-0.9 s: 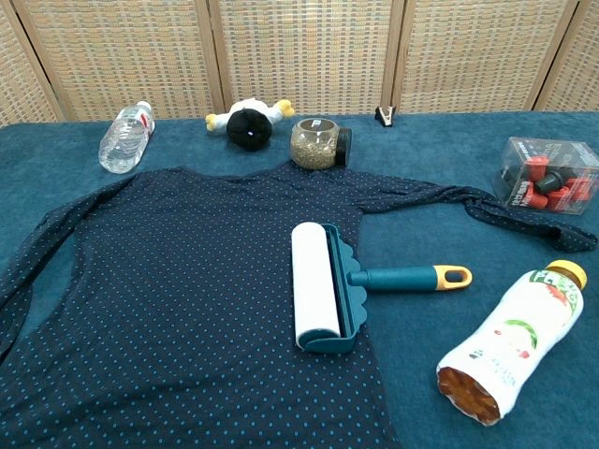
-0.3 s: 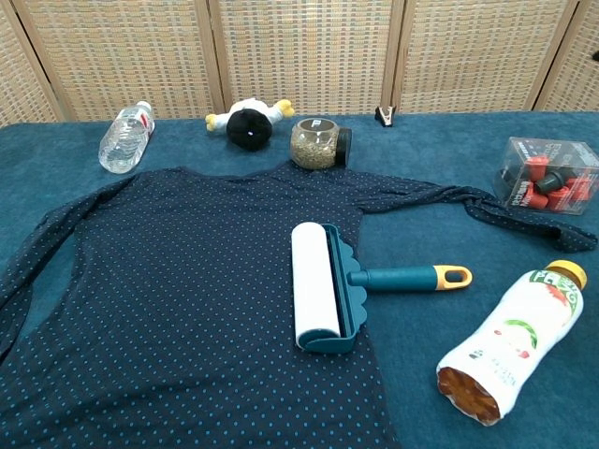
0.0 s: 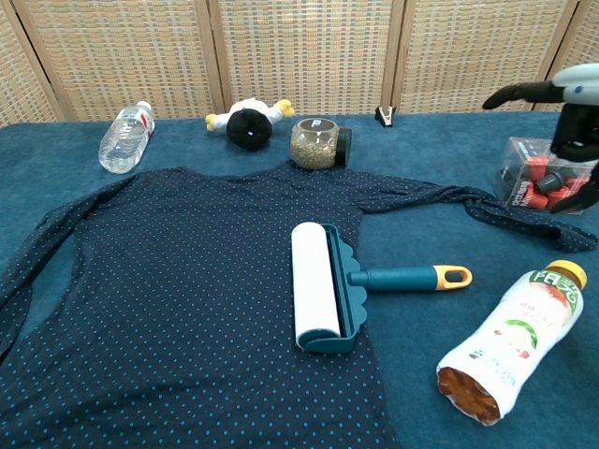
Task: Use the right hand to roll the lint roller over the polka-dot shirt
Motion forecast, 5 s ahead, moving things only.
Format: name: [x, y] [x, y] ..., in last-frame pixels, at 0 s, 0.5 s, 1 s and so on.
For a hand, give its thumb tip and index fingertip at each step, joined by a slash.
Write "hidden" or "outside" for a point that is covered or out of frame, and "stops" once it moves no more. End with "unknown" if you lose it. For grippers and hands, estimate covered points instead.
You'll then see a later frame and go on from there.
teal lint roller with white roll: [348, 284] [348, 284] [348, 284] [348, 284] [343, 283] [320, 259] [269, 242] [233, 260] [274, 246] [335, 216] [278, 242]
right robot hand: [552, 210]/[484, 107] [422, 277]/[376, 213] [416, 289]/[384, 249] [411, 295]/[384, 261] [401, 291]/[380, 265] [379, 258]/[362, 238] [328, 225]/[308, 206] [283, 236]/[261, 218] [320, 217]/[300, 200] [378, 185]/[358, 170] [321, 216]/[299, 198]

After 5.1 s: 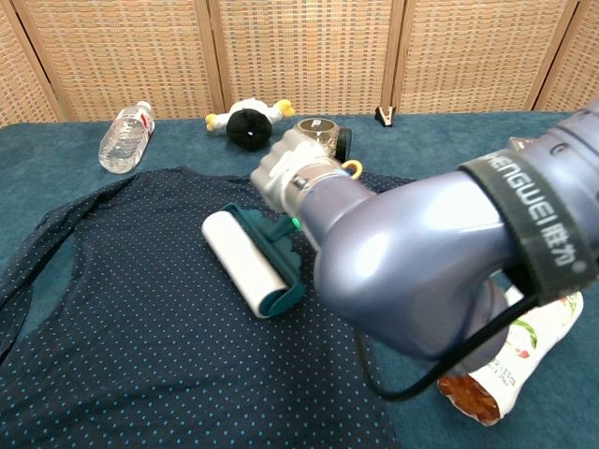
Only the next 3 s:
teal lint roller with white roll: [268, 247] [250, 260] [354, 206] [324, 219] [261, 253] [260, 255] [263, 259]
right robot hand: [311, 221]/[289, 203] [292, 237]/[271, 218] [396, 181]/[374, 165] [367, 198]/[345, 180] [303, 232]/[281, 212] [317, 229]/[286, 196] [377, 207]/[309, 129]

